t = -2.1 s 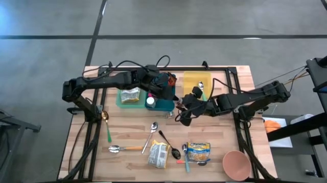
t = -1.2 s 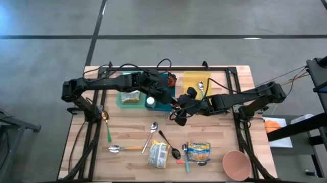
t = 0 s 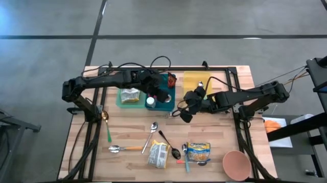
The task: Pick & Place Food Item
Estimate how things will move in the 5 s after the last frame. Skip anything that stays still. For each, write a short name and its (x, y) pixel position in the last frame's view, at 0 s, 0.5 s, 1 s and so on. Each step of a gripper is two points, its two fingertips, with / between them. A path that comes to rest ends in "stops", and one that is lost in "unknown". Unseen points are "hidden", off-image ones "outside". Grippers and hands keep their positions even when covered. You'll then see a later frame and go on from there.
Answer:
glass spice shaker with metal cap: (167, 98) (161, 88) (155, 84) (153, 85) (152, 87) stops
robot's left gripper: (163, 94)/(167, 96) (155, 79)/(160, 80) (153, 81)/(157, 83) (152, 82)/(156, 85) (152, 87)/(156, 90) (151, 87)/(156, 91) (151, 87)/(156, 91) (149, 86)/(154, 90) (145, 83)/(149, 87) (139, 92)/(142, 94) (139, 95)/(142, 97)
robot's right gripper: (179, 108)/(186, 96) (180, 106)/(188, 95) (181, 106)/(188, 95) (181, 106)/(188, 95) (181, 107)/(189, 96) (182, 108)/(189, 97) (182, 108)/(189, 97) (182, 114)/(186, 101) (181, 131)/(179, 118) (175, 127)/(173, 114) (175, 126)/(173, 114)

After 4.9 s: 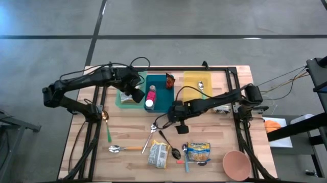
robot's right gripper: (175, 127)/(173, 114) (173, 121)/(172, 109) (176, 122)/(173, 111) (175, 122)/(172, 111) (174, 121)/(172, 111) (171, 119)/(171, 113) (171, 120)/(170, 112) (172, 118)/(172, 116) (174, 119)/(174, 116) (167, 119)/(174, 114) (166, 113)/(175, 111)

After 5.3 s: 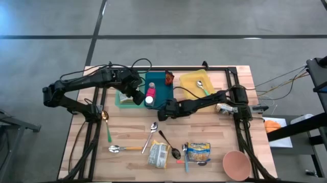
clear pink salt grinder: hidden hidden hidden (167, 108) (167, 107) (167, 106) (166, 105) (165, 104) (165, 103) (165, 103) (160, 91)
robot's left gripper: (141, 97)/(143, 99) (140, 97)/(142, 100) (141, 100)/(143, 102) (159, 100)/(160, 101) (162, 104)/(165, 104) (163, 104)/(167, 105) (163, 104)/(167, 104) (165, 104)/(167, 105) (165, 105)/(167, 106) (165, 105)/(167, 105) (160, 91)/(161, 92)
robot's right gripper: (164, 115)/(172, 113) (165, 116)/(170, 114) (166, 125)/(169, 120) (167, 115)/(169, 109) (167, 110)/(169, 104) (168, 110)/(170, 103) (167, 110)/(169, 104) (164, 109)/(166, 102) (164, 109)/(166, 102) (163, 112)/(167, 99) (164, 105)/(171, 92)

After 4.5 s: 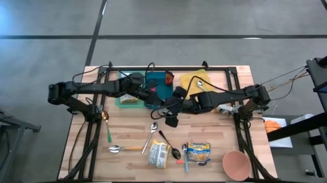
clear pink salt grinder: (165, 103) (160, 91) (159, 88) (158, 85) (158, 86) (158, 86) (157, 86) (157, 86) (157, 84) (159, 80) (163, 76)
robot's left gripper: (165, 105)/(167, 105) (160, 91)/(161, 92) (160, 86)/(157, 85) (159, 85)/(156, 84) (159, 85)/(156, 85) (159, 86)/(156, 86) (159, 86)/(155, 86) (159, 86)/(155, 86) (159, 85)/(152, 84) (146, 87)/(148, 88) (140, 86)/(142, 88)
robot's right gripper: (163, 112)/(167, 99) (164, 105)/(171, 92) (162, 100)/(168, 83) (158, 98)/(163, 81) (158, 94)/(161, 82) (158, 92)/(160, 83) (157, 93)/(160, 82) (158, 91)/(160, 83) (158, 91)/(160, 83) (159, 85)/(162, 78) (164, 75)/(168, 71)

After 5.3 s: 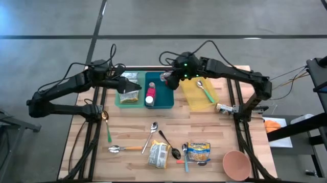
clear pink salt grinder: (166, 77) hidden hidden hidden hidden hidden hidden (168, 102) stops
robot's left gripper: (140, 86)/(142, 88) (140, 87)/(142, 89) (139, 88)/(141, 90) (136, 86)/(137, 90) (135, 86)/(136, 90) (135, 86)/(136, 90) (134, 87)/(136, 91) (134, 87)/(136, 91) (134, 87)/(136, 92) (134, 87)/(136, 92) (133, 90)/(135, 94)
robot's right gripper: (166, 78)/(169, 75) (166, 89)/(168, 85) (165, 99)/(166, 95) (167, 103)/(168, 98) (169, 104)/(169, 100) (168, 106)/(170, 99) (167, 102)/(170, 92) (177, 99)/(181, 88) (201, 131)/(202, 119) (191, 147)/(197, 138) (180, 166)/(188, 157)

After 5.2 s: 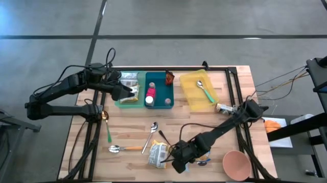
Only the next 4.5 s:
spoon with blue handle: (186, 158) hidden (186, 158) hidden (183, 151) (185, 131) (194, 99) (204, 80) (203, 83) (202, 88)
robot's left gripper: (132, 90)/(135, 95) (132, 92)/(134, 97) (132, 92)/(134, 97) (132, 92)/(134, 97) (132, 93)/(134, 97) (134, 94)/(136, 98) (137, 93)/(138, 97) (137, 90)/(140, 92) (139, 85)/(141, 88) (139, 85)/(141, 88)
robot's right gripper: (180, 168)/(189, 161) (183, 170)/(191, 166) (183, 169)/(189, 167) (185, 168)/(187, 168) (189, 165)/(190, 164) (191, 141)/(192, 140) (199, 106)/(201, 105) (203, 88)/(204, 87) (204, 89)/(205, 89) (204, 96)/(205, 95)

